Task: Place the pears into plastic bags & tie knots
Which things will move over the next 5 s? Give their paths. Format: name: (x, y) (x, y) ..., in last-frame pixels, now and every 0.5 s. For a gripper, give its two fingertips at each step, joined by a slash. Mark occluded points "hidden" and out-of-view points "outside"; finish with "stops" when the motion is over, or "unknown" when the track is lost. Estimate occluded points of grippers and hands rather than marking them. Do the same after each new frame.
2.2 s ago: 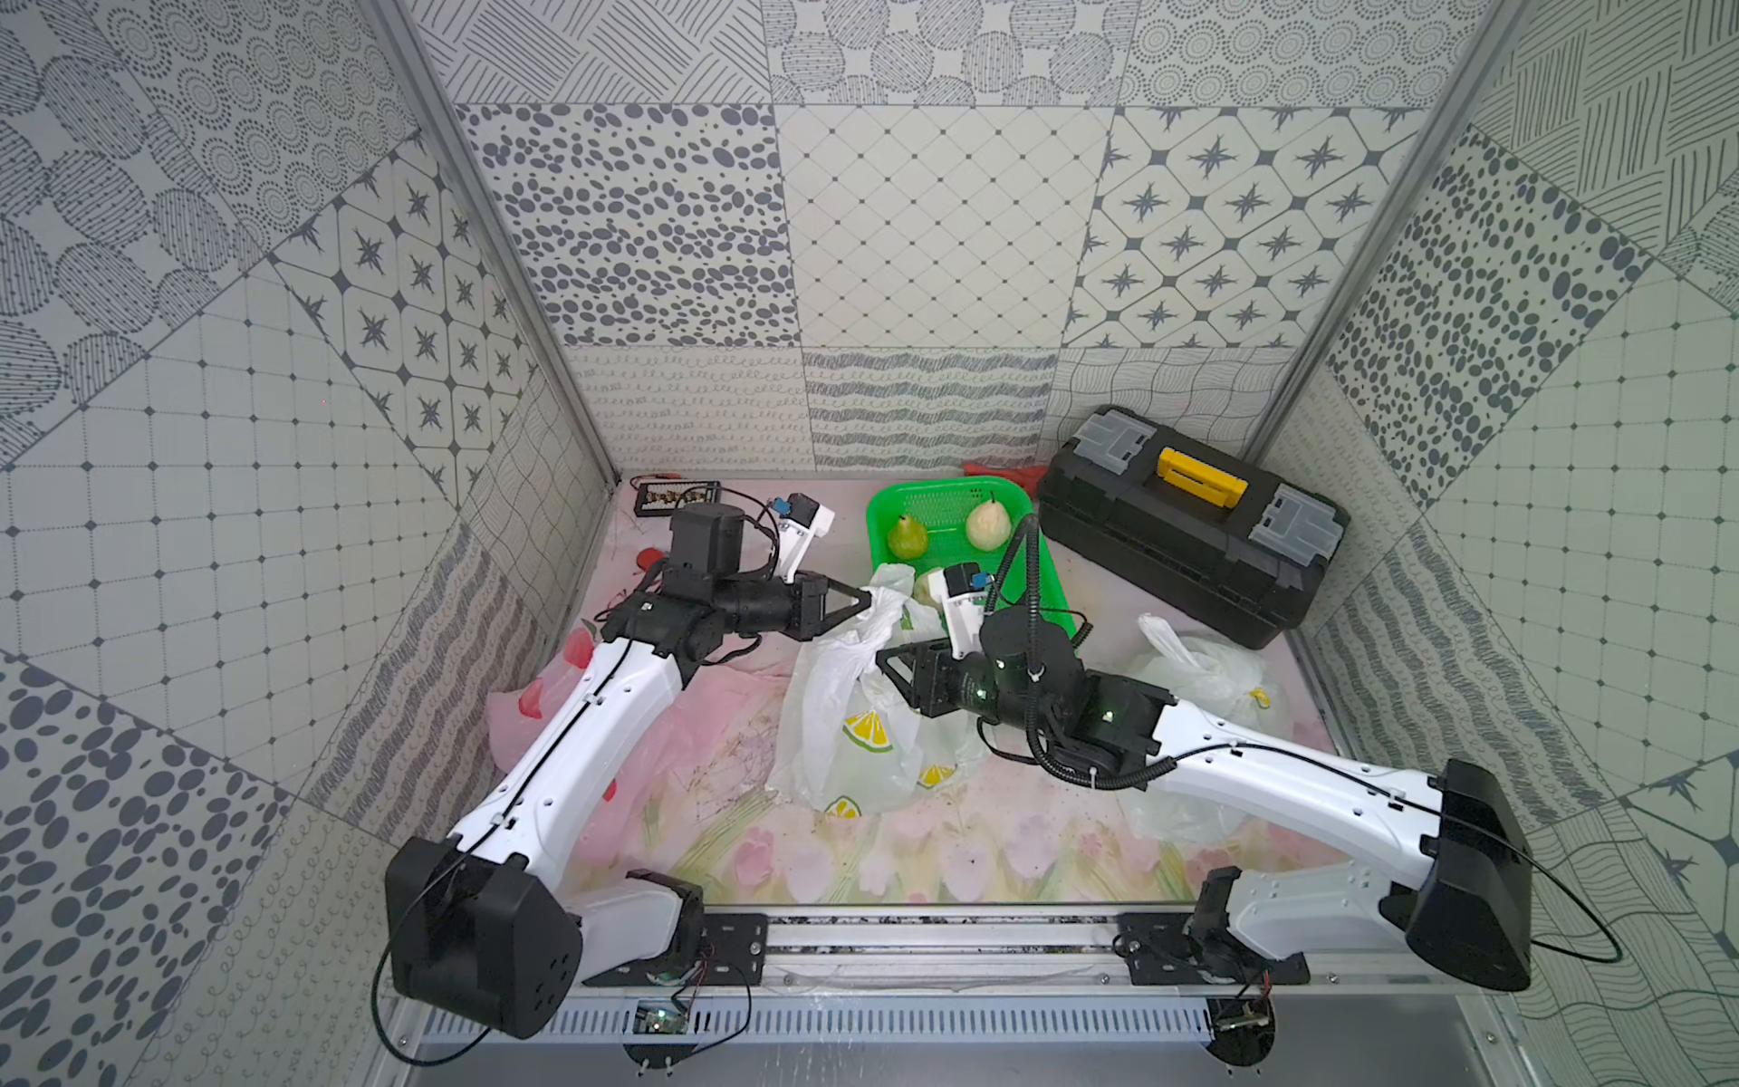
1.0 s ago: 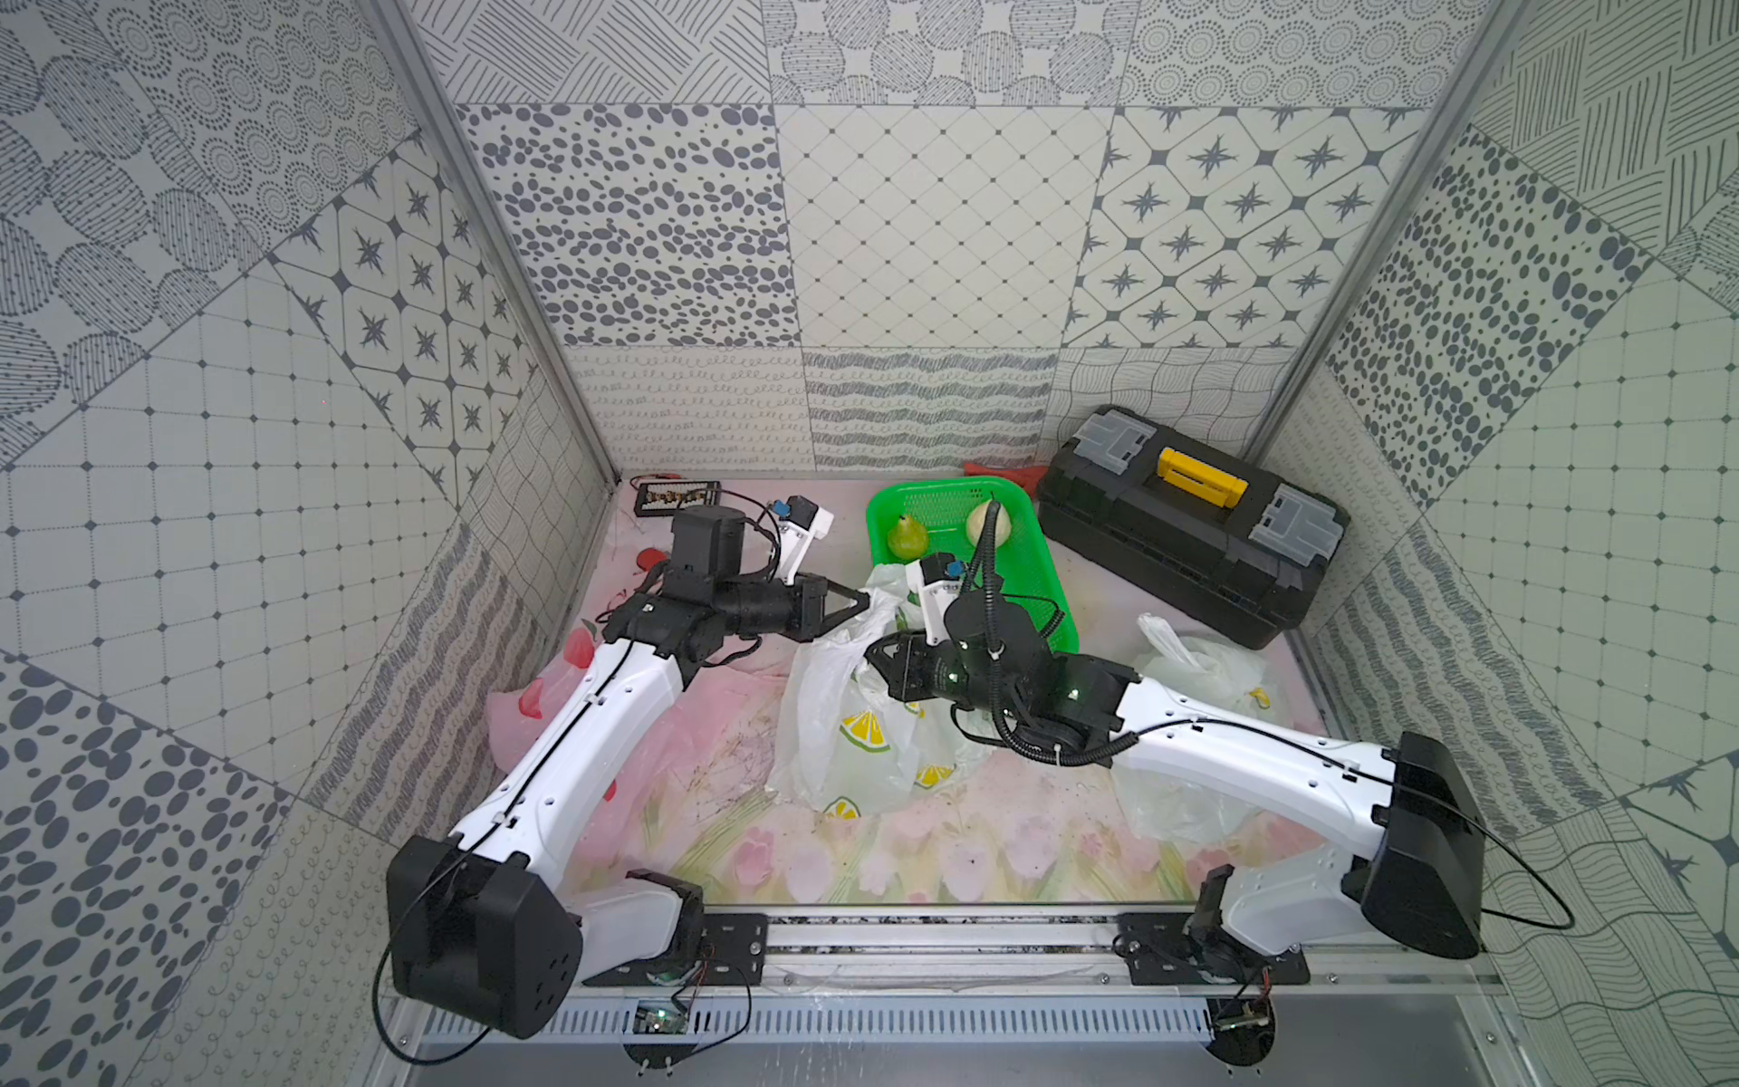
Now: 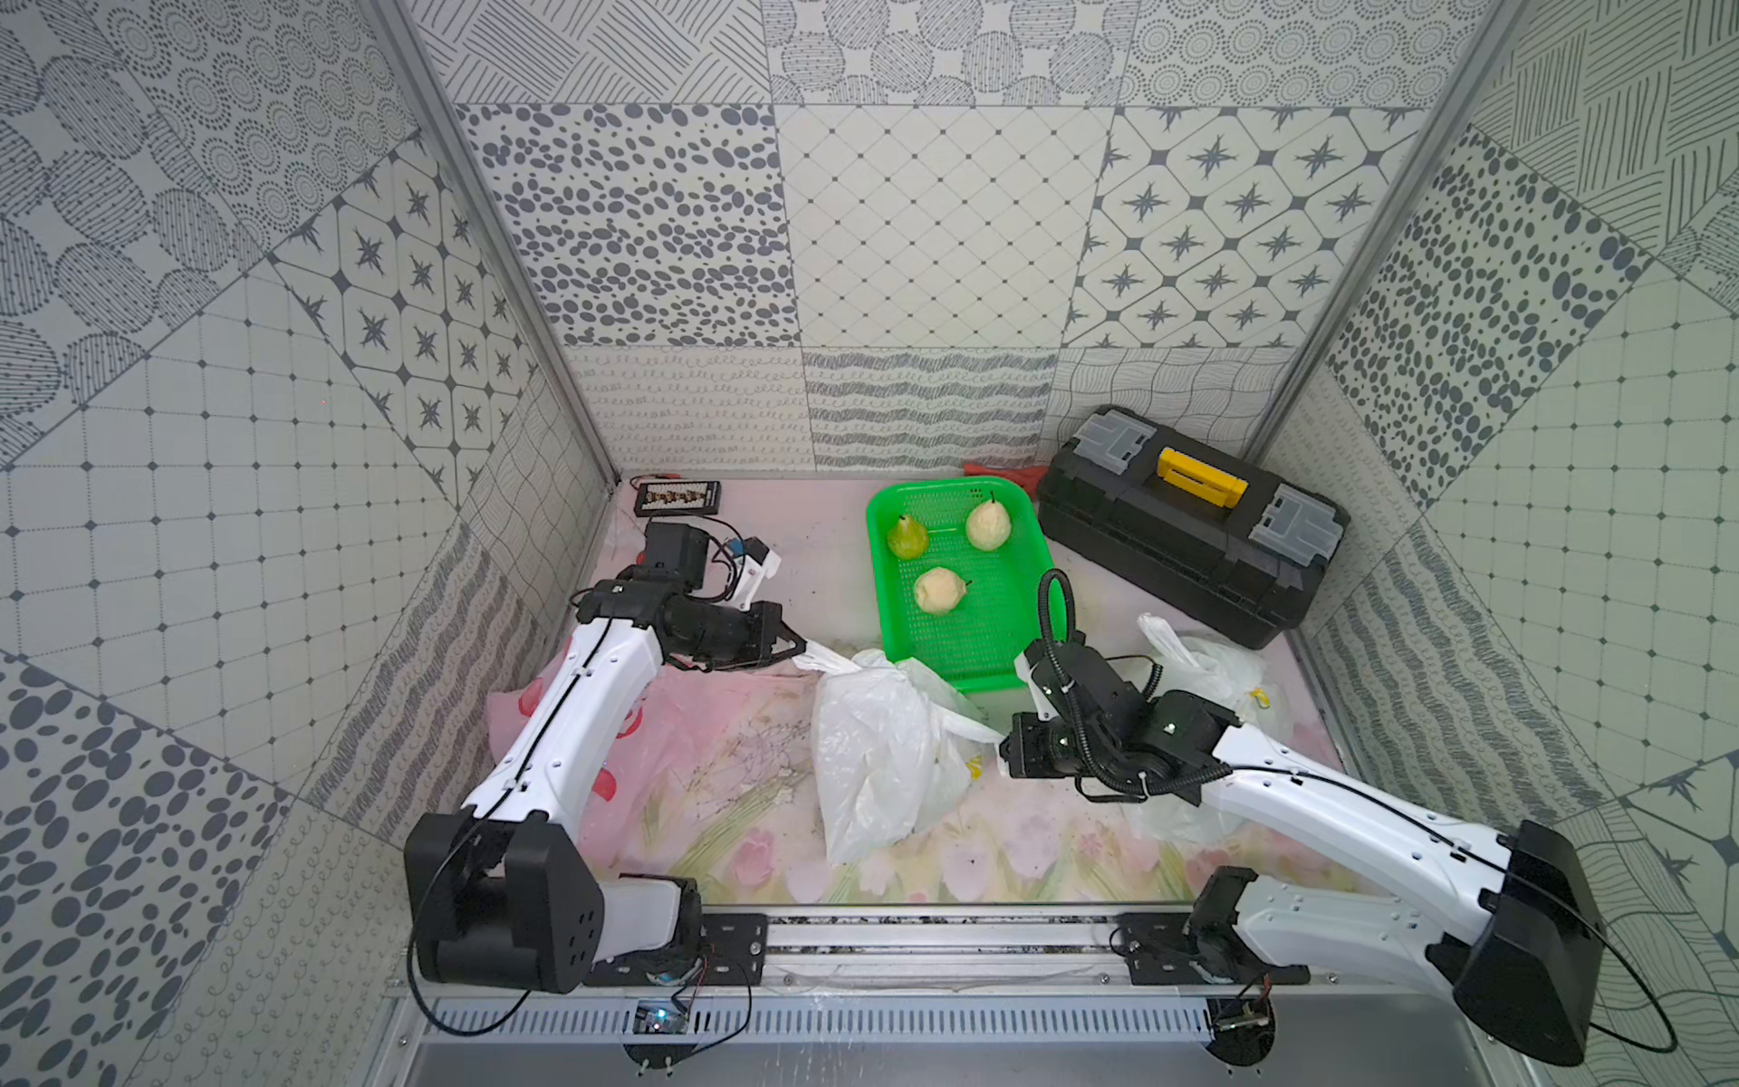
white plastic bag with lemon print: (891, 750) (867, 739) (794, 668) (766, 564) (764, 548) (764, 543) stops
pink plastic bag with peach print: (625, 728) (626, 727) (635, 715) (655, 682) (655, 682) (655, 682) (655, 682) (655, 680) (711, 659) (781, 634) (833, 628)
robot's left gripper: (801, 645)/(801, 645) (781, 639)/(781, 639) (738, 553)/(738, 553) (712, 463)/(712, 463) (672, 493)/(714, 484) (579, 631)/(639, 607) (628, 679)/(659, 667) (635, 641)/(635, 641) (644, 553)/(644, 553) (764, 582)/(764, 582) (839, 595)/(839, 595)
robot's right gripper: (1006, 751)/(1008, 751) (988, 745)/(989, 745) (909, 661)/(909, 661) (849, 523)/(850, 523) (839, 535)/(871, 535) (873, 598)/(907, 600) (872, 627)/(906, 627) (876, 647)/(907, 646) (907, 626)/(937, 631) (896, 577)/(923, 602) (890, 581)/(915, 616)

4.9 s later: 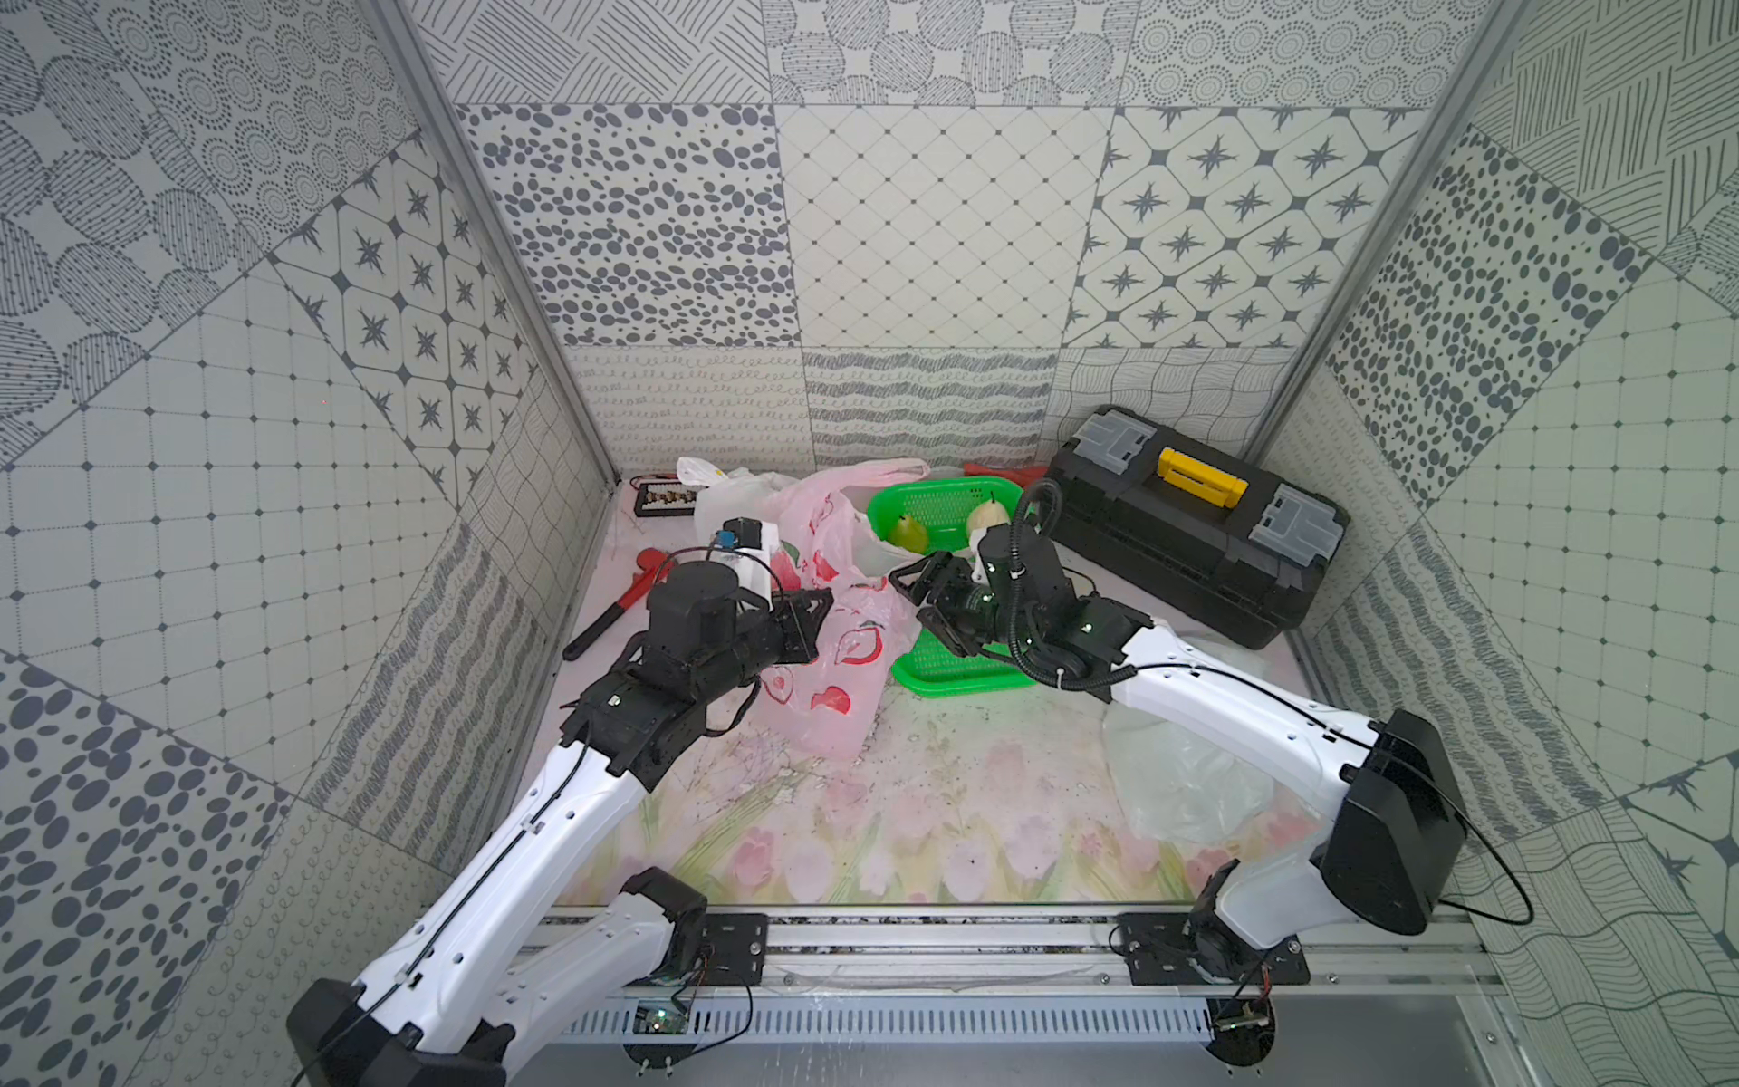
pink plastic bag with peach print: (837, 614) (817, 684) (800, 747) (795, 779) (788, 774) (781, 769) (789, 712) (803, 667) (802, 715) stops
robot's left gripper: (829, 596)/(830, 596) (823, 605)/(838, 605) (749, 605)/(792, 604) (729, 622)/(780, 617) (746, 627)/(792, 621) (736, 601)/(779, 595) (663, 536)/(724, 527) (688, 548)/(746, 541) (780, 550)/(832, 562) (813, 606)/(862, 627) (817, 599)/(817, 599)
robot's right gripper: (889, 577)/(916, 613) (911, 590)/(912, 591) (908, 615)/(935, 624) (901, 649)/(944, 660) (859, 720)/(908, 712) (823, 754)/(825, 753) (810, 612)/(811, 611) (820, 671)/(821, 670) (806, 681)/(806, 680) (809, 681)/(810, 680) (822, 678)/(826, 667)

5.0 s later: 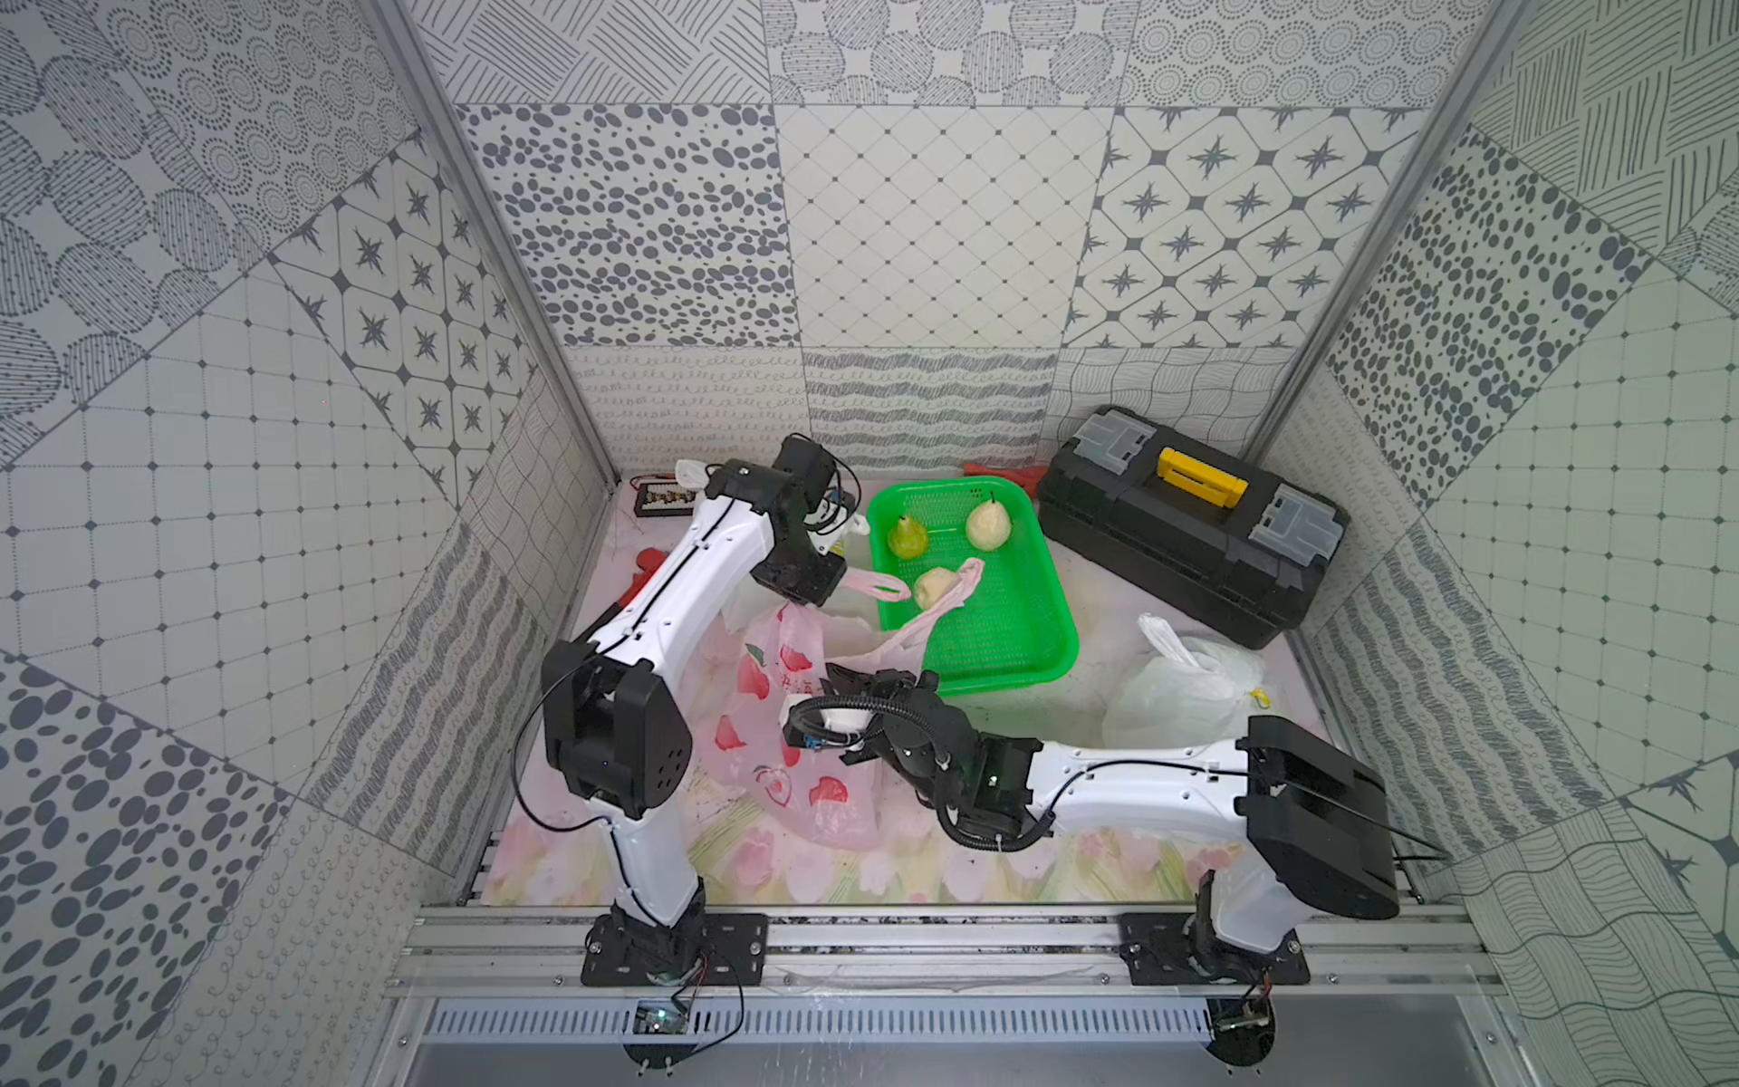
pink plastic bag with peach print: (799, 717) (772, 682) (784, 638) (781, 637) (786, 642) (791, 649) (791, 660) (786, 637) (789, 646) (817, 648) (840, 648)
pale cream pear: (937, 590) (937, 590) (937, 590) (940, 591) (952, 595) (948, 598) (878, 601) (854, 643) (860, 673) (854, 643) (845, 639)
robot's left gripper: (817, 599)/(817, 599) (775, 555)/(775, 556) (749, 518)/(750, 518) (746, 524)/(746, 525) (751, 544)/(752, 544) (770, 552)/(770, 553) (795, 554)/(796, 554) (818, 560)/(819, 560) (813, 556)/(814, 557) (833, 572)/(834, 572) (858, 599)/(859, 600)
robot's right gripper: (822, 678)/(826, 667) (876, 623)/(907, 594) (949, 541)/(992, 552) (918, 568)/(969, 571) (920, 580)/(963, 579) (952, 572)/(982, 574) (867, 588)/(885, 578) (817, 634)/(837, 632) (850, 670)/(866, 658) (829, 634)/(835, 636) (820, 614)/(844, 617)

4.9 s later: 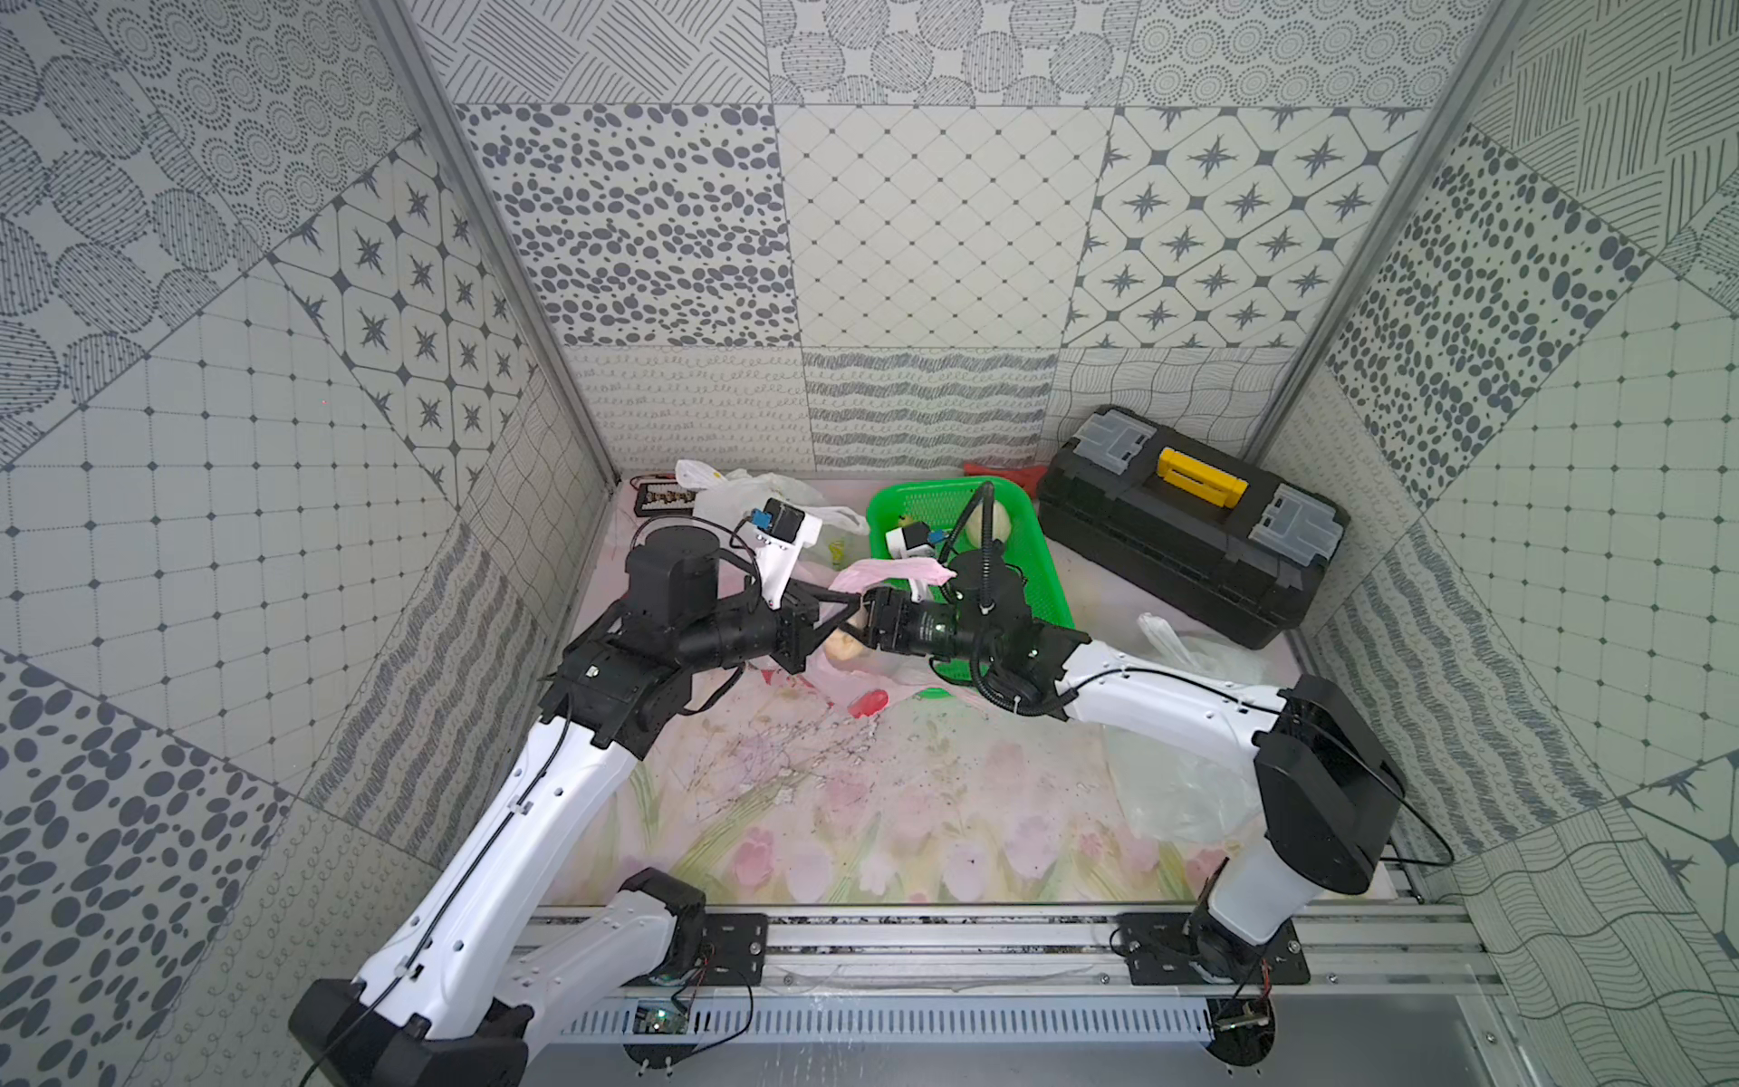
pink plastic bag with peach print: (842, 647) (831, 652) (834, 630) (834, 630) (834, 630) (829, 633) (822, 636) (815, 639) (790, 637) stops
robot's left gripper: (858, 602)/(858, 602) (836, 585)/(836, 585) (819, 579)/(819, 579) (812, 576)/(813, 576) (811, 584)/(811, 584) (814, 580)/(815, 580) (814, 577)/(815, 577) (800, 579)/(801, 579) (763, 582)/(763, 582) stops
robot's right gripper: (827, 610)/(846, 615) (838, 641)/(879, 637) (959, 511)/(998, 526) (962, 506)/(1004, 515) (973, 522)/(999, 527) (902, 510)/(929, 512) (821, 608)/(853, 611) (879, 538)/(919, 543) (928, 508)/(967, 522) (876, 500)/(916, 506) (905, 505)/(923, 507)

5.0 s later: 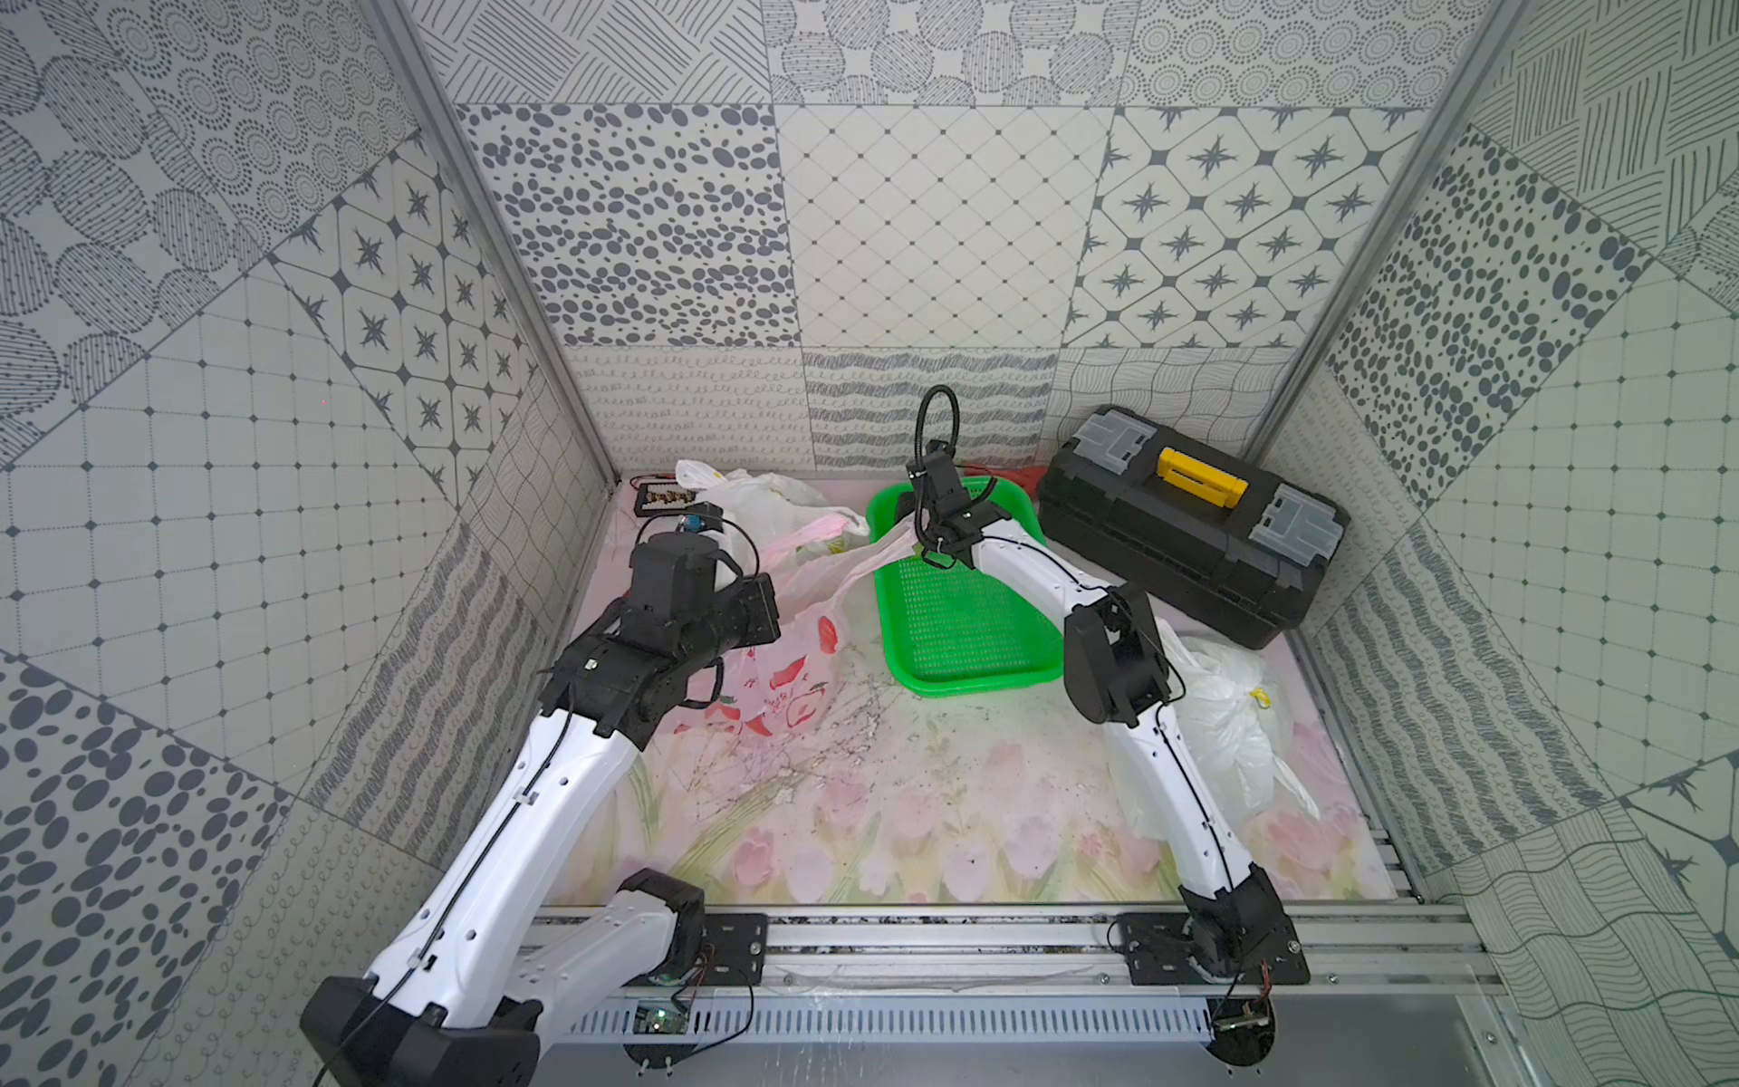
pink plastic bag with peach print: (783, 636) (783, 639) (786, 640) (788, 646) (796, 654) (796, 655) (800, 653) (800, 654) (853, 683) (906, 708) (921, 712)
yellow-green pear: hidden (935, 552) (896, 557) (821, 604) (802, 609) hidden hidden hidden hidden hidden hidden
robot's left gripper: (771, 590)/(771, 590) (770, 590)/(771, 590) (779, 586)/(780, 585) (786, 579)/(786, 579) (795, 590)/(796, 590) (792, 592)/(793, 592) (790, 591)/(791, 591) (786, 591)/(786, 591) (760, 604)/(760, 604) (826, 634)/(827, 634) (859, 598)/(860, 598)
robot's right gripper: (905, 505)/(923, 507) (936, 514)/(944, 516) (1012, 485)/(1020, 488) (823, 562)/(831, 564) (804, 576)/(813, 579) (794, 589)/(831, 596) (942, 569)/(983, 586) (936, 609)/(939, 611) (935, 537)/(936, 536) (1010, 540)/(1013, 540) (1048, 505)/(1098, 505)

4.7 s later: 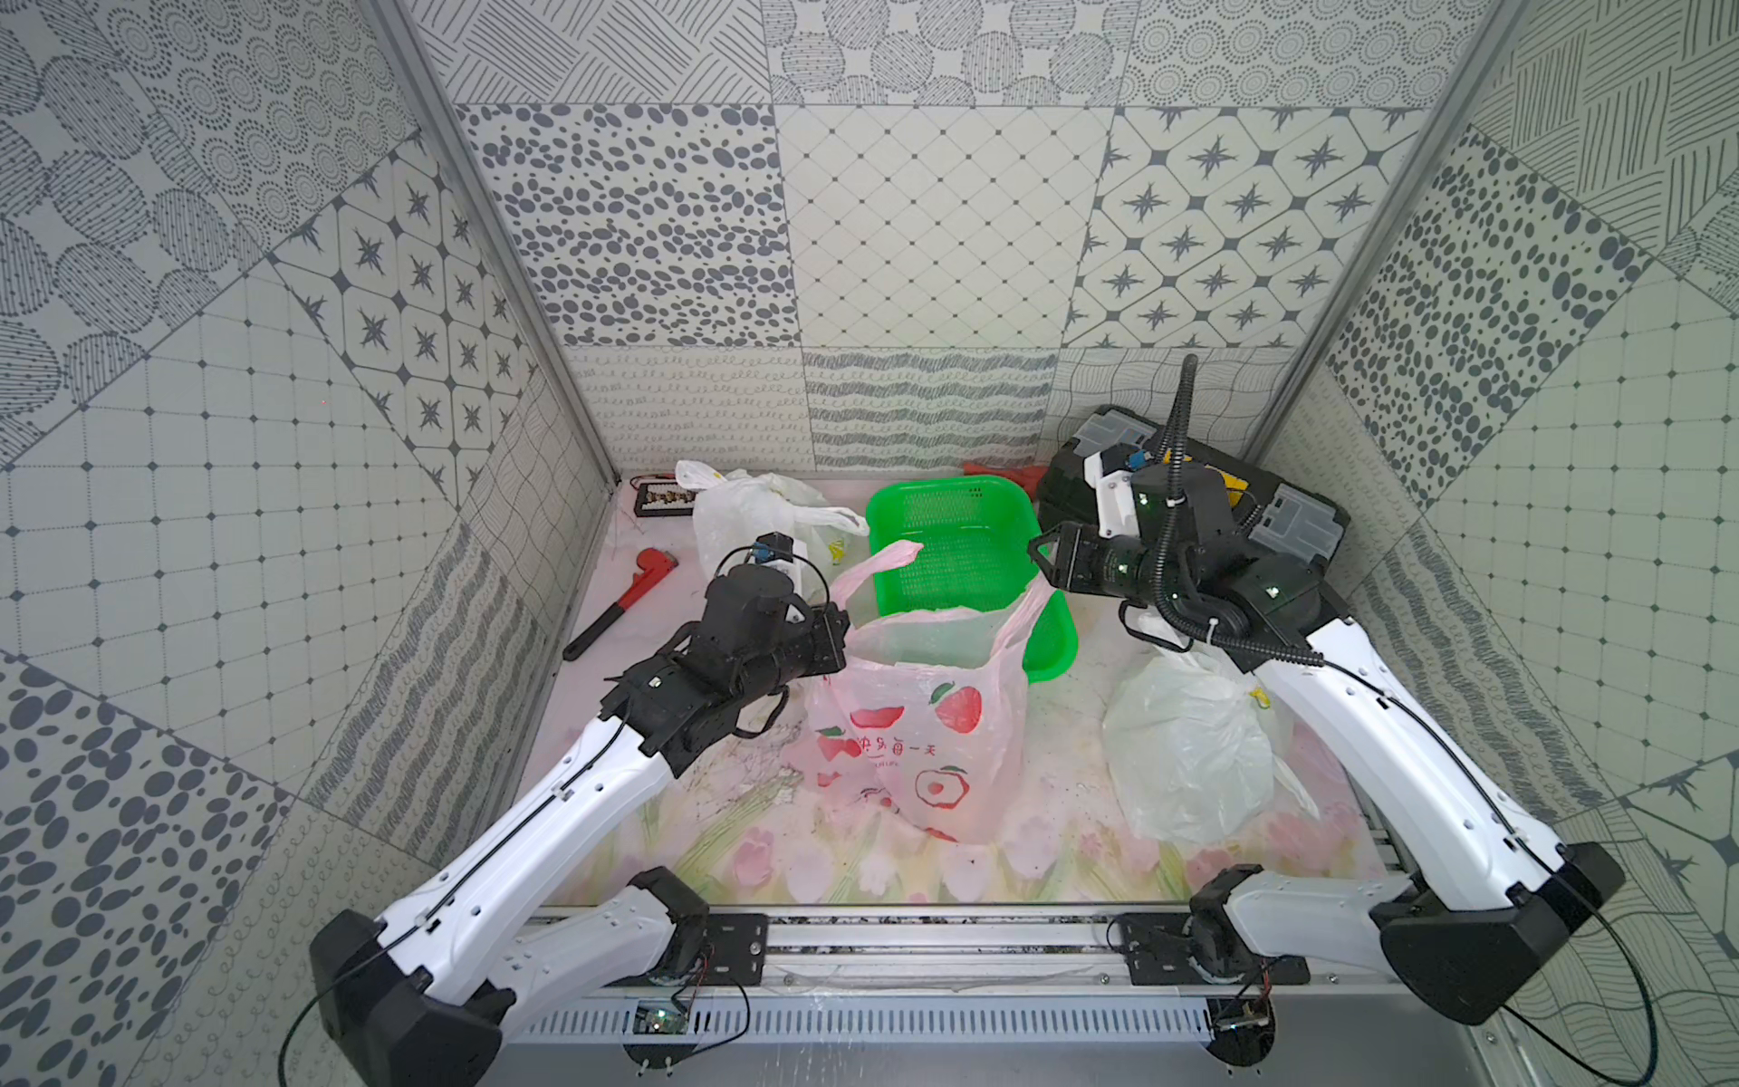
robot's left gripper: (846, 619)/(846, 619) (866, 591)/(866, 591) (873, 586)/(874, 586) (819, 557)/(860, 560) (867, 556)/(888, 568) (869, 550)/(869, 550) (819, 558)/(819, 558) (810, 561)/(811, 561) (807, 559)/(808, 559) (817, 575)/(818, 575) (909, 605)/(910, 605)
robot's right gripper: (1029, 546)/(1057, 550) (982, 507)/(1030, 507) (889, 509)/(914, 518) (879, 482)/(880, 482) (864, 507)/(865, 507) (1005, 476)/(1029, 485) (1058, 595)/(1091, 604) (996, 651)/(1032, 637) (987, 605)/(1023, 604) (993, 594)/(994, 594) (946, 624)/(947, 623)

